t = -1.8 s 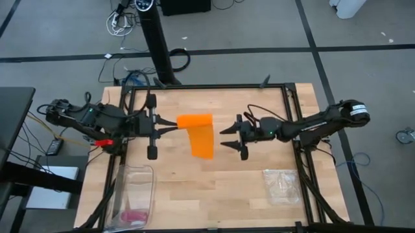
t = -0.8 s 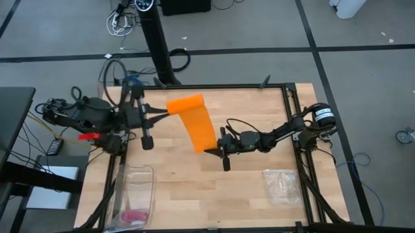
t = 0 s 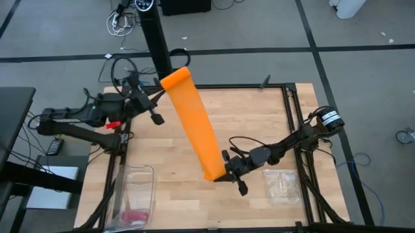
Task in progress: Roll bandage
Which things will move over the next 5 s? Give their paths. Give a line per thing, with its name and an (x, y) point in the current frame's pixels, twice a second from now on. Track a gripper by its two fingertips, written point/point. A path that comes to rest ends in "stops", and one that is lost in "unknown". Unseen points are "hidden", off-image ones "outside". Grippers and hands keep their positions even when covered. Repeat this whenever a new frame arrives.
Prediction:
orange bandage: (194, 122) (199, 125) (203, 123) (209, 116) (211, 118) (212, 127) (211, 143) (208, 146) (203, 140) (199, 134) (199, 133)
robot's left gripper: (167, 87)/(167, 87) (175, 101)/(175, 102) (187, 121)/(187, 121) (200, 145)/(200, 145) (203, 154)/(203, 155) (202, 151)/(203, 152) (201, 147)/(201, 147) (191, 141)/(191, 141) (188, 136)/(189, 137) stops
robot's right gripper: (214, 181)/(214, 181) (213, 170)/(213, 170) (204, 133)/(204, 133) (205, 88)/(205, 88) (206, 78)/(206, 78) (198, 99)/(199, 97) (207, 97)/(210, 89) (225, 125)/(226, 118) (217, 144)/(216, 137) (208, 148)/(208, 136) (212, 148)/(212, 134)

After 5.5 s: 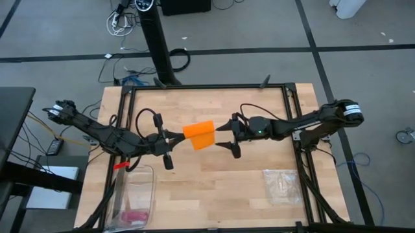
orange bandage: (200, 133) (201, 131) (200, 132) (203, 132) (206, 131) (206, 128) (206, 125) (205, 130) (204, 138) stops
robot's left gripper: (188, 135)/(188, 135) (188, 131)/(189, 131) (186, 124)/(186, 124) (186, 112)/(186, 112) (189, 122)/(189, 123) (196, 142)/(196, 142) (197, 151)/(197, 151) (196, 150)/(196, 150) (195, 149)/(195, 149) (191, 146)/(191, 146) (191, 142)/(191, 143)
robot's right gripper: (215, 143)/(216, 130) (206, 152)/(204, 142) (205, 157)/(205, 156) (215, 175)/(215, 175) (210, 154)/(210, 154) (204, 107)/(204, 107) (196, 100)/(196, 100) (194, 110)/(195, 105) (203, 110)/(206, 101) (222, 132)/(223, 122) (213, 142)/(212, 130)

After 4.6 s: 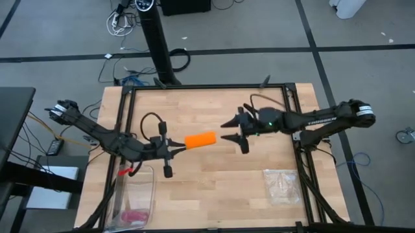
orange bandage: (200, 140) (202, 137) (200, 131) (199, 130) (198, 129) (200, 133) (201, 138) (202, 140) (204, 146) (206, 152) (207, 158)
robot's left gripper: (190, 145)/(190, 146) (191, 142)/(191, 142) (190, 137)/(190, 137) (185, 123)/(185, 124) (187, 128)/(187, 128) (190, 141)/(190, 141) (194, 148)/(194, 149) (194, 150)/(194, 150) (195, 157)/(195, 158) stops
robot's right gripper: (221, 137)/(220, 127) (211, 144)/(209, 132) (201, 140)/(201, 140) (205, 159)/(205, 159) (198, 150)/(198, 150) (194, 132)/(194, 132) (195, 135)/(195, 131) (195, 138)/(196, 129) (196, 141)/(196, 134) (198, 142)/(198, 141) (202, 157)/(201, 154)

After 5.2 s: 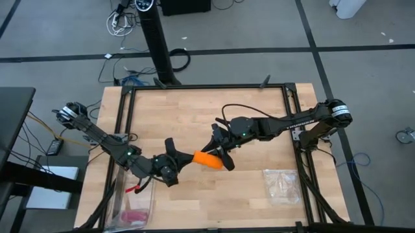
orange bandage: (207, 160) (206, 152) (204, 144) (204, 141) (204, 142) (192, 147) (172, 154) (167, 161) stops
robot's left gripper: (196, 156)/(196, 156) (195, 149)/(196, 150) (191, 144)/(191, 144) (191, 138)/(191, 138) (193, 140)/(193, 140) (193, 138)/(193, 138) (197, 137)/(197, 137) (185, 138)/(185, 139) (170, 156)/(170, 157) (168, 159)/(168, 162) (174, 154)/(173, 157)
robot's right gripper: (203, 159)/(201, 154) (205, 168)/(203, 163) (217, 152)/(217, 146) (206, 132)/(207, 127) (196, 135)/(196, 135) (208, 127)/(209, 124) (220, 130)/(221, 126) (220, 141)/(220, 137) (218, 145)/(219, 142) (218, 146)/(218, 143) (223, 146)/(223, 141)

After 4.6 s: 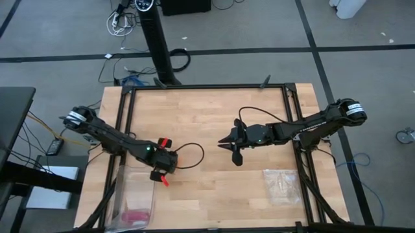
clear plastic container: (134, 197) (138, 197) (143, 196) (145, 195) (145, 194) (145, 192) (145, 190) (147, 186) (149, 183) (153, 182) (158, 183)
pink bandage roll: (136, 216) (140, 215) (144, 214) (146, 213) (145, 213) (144, 213) (144, 210) (145, 204) (145, 197) (154, 188) (163, 184)
robot's left gripper: (169, 158)/(168, 162) (174, 153)/(173, 157) (173, 150)/(172, 155) (171, 150)/(169, 157) (172, 154)/(169, 163) (173, 156)/(172, 160) (181, 145)/(180, 148) (184, 142)/(183, 146) (185, 147)/(183, 154) (185, 142)/(183, 148) (190, 135)/(188, 142)
robot's right gripper: (218, 146)/(218, 143) (225, 147)/(225, 142) (234, 164)/(233, 159) (234, 164)/(234, 157) (234, 164)/(234, 157) (234, 164)/(234, 157) (234, 164)/(234, 157) (232, 164)/(232, 157) stops

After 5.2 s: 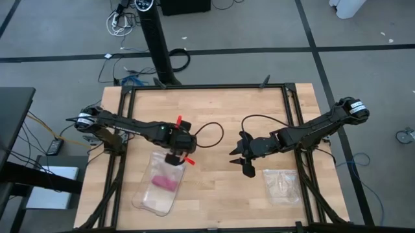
clear plastic container: (160, 183) (160, 183) (160, 183) (161, 181) (181, 165) (211, 135) (220, 127) (225, 119) (223, 120) (224, 119) (235, 112)
pink bandage roll: (165, 183) (165, 183) (165, 183) (166, 179) (182, 161) (213, 133) (222, 127) (224, 118) (221, 118) (222, 117) (232, 111)
robot's left gripper: (186, 140)/(184, 146) (174, 148)/(171, 155) (169, 153)/(167, 159) (166, 155)/(166, 155) (174, 138)/(174, 138) (200, 112)/(200, 112) (215, 105)/(215, 105) (218, 94)/(218, 95) (218, 93)/(218, 96) (216, 93)/(216, 99) (215, 115)/(213, 121)
robot's right gripper: (230, 162)/(230, 155) (230, 163)/(230, 156) (230, 163)/(230, 156) (230, 163)/(230, 156) (232, 164)/(231, 157) (236, 162)/(235, 155) (229, 134)/(230, 128) (231, 115)/(233, 110) (230, 116)/(232, 111) (230, 118)/(232, 113) (236, 110)/(239, 106)

